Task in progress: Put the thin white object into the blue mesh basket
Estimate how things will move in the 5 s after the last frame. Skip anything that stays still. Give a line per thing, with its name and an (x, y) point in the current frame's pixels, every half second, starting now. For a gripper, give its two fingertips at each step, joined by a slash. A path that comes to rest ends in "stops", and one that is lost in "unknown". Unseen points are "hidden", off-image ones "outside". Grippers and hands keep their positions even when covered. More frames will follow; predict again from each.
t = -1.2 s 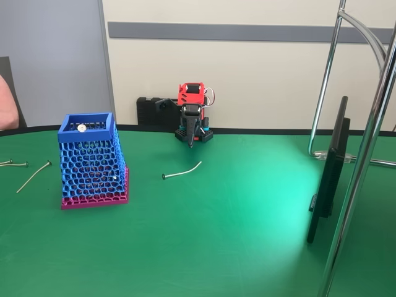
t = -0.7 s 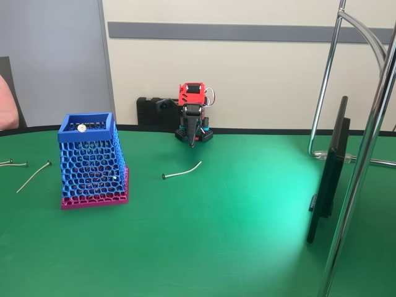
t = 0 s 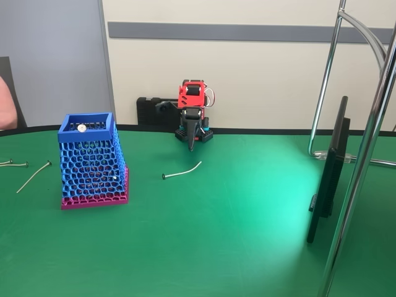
thin white candle wick with metal base: (183, 172) (183, 172) (183, 172) (183, 172) (183, 172) (183, 172) (183, 172) (183, 172) (182, 172) (178, 170) (156, 154)
gripper: (190, 152)/(190, 152) (184, 151)/(184, 151) (173, 155)/(173, 155) (170, 160)/(170, 161) (169, 164)/(171, 168) (166, 170)/(171, 174) (170, 175)/(176, 180) (168, 176)/(172, 180) (165, 176)/(167, 178) (161, 175)/(162, 175) (135, 153)/(135, 153)

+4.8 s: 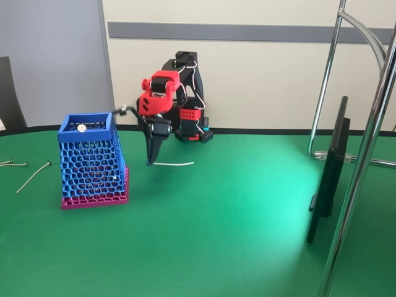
thin white candle wick with metal base: (171, 164) (133, 138) (97, 88) (88, 91) (97, 128) (100, 131) (97, 163) stops
gripper: (151, 166)/(151, 166) (103, 121)/(103, 121) (74, 62)/(74, 61) (71, 60)/(71, 60) (77, 111)/(78, 111) (81, 116)/(86, 113) (106, 103)/(114, 97) (150, 122)/(155, 118) (179, 140)/(179, 140) (186, 146)/(186, 146) (187, 148)/(187, 148)

